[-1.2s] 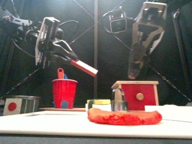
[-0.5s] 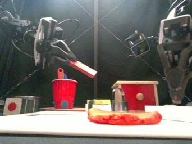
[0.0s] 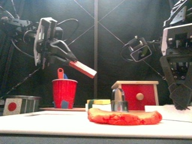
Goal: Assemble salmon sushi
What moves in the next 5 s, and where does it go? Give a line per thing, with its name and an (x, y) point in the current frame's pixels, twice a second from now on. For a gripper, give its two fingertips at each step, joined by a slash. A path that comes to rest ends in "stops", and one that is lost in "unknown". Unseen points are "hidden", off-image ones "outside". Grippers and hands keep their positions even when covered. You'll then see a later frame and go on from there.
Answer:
red salmon slice: (83, 69) (83, 69) (84, 66) (91, 61) (103, 60) (108, 65) (110, 67) (112, 68) (112, 70) (111, 72) (111, 73)
white rice block: (169, 113) (169, 112) (155, 103) (132, 89) (121, 83) (114, 79) (112, 77) (111, 77) (110, 78) (109, 79) (109, 80)
left gripper: (77, 61)/(73, 66) (77, 61)/(73, 66) (78, 58)/(75, 63) (85, 54)/(81, 59) (96, 53)/(94, 58) (102, 57)/(99, 62) (104, 59)/(101, 64) (105, 60)/(102, 65) (105, 62)/(102, 67) (105, 64)/(102, 69) (104, 65)/(101, 70)
right gripper: (182, 110)/(177, 107) (184, 117)/(178, 114) (167, 109)/(164, 107) (139, 94)/(139, 92) (127, 88)/(129, 86) (119, 84)/(122, 83) (117, 83)/(119, 81) (115, 82)/(118, 81) (115, 83)/(118, 82) (114, 85)/(117, 83) (114, 86)/(117, 84)

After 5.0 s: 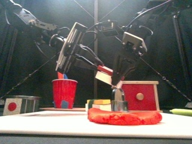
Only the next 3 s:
red salmon slice: (111, 73) (109, 74) (107, 73) (105, 73) stops
left gripper: (104, 65)/(101, 70) (103, 68)/(99, 72) (102, 69)/(97, 75) (102, 69)/(94, 78) (103, 65)/(93, 78) (100, 62)/(96, 71) (99, 65)/(98, 67)
right gripper: (114, 86)/(117, 84) (114, 86)/(117, 84) (113, 84)/(116, 82) (111, 82)/(114, 80) stops

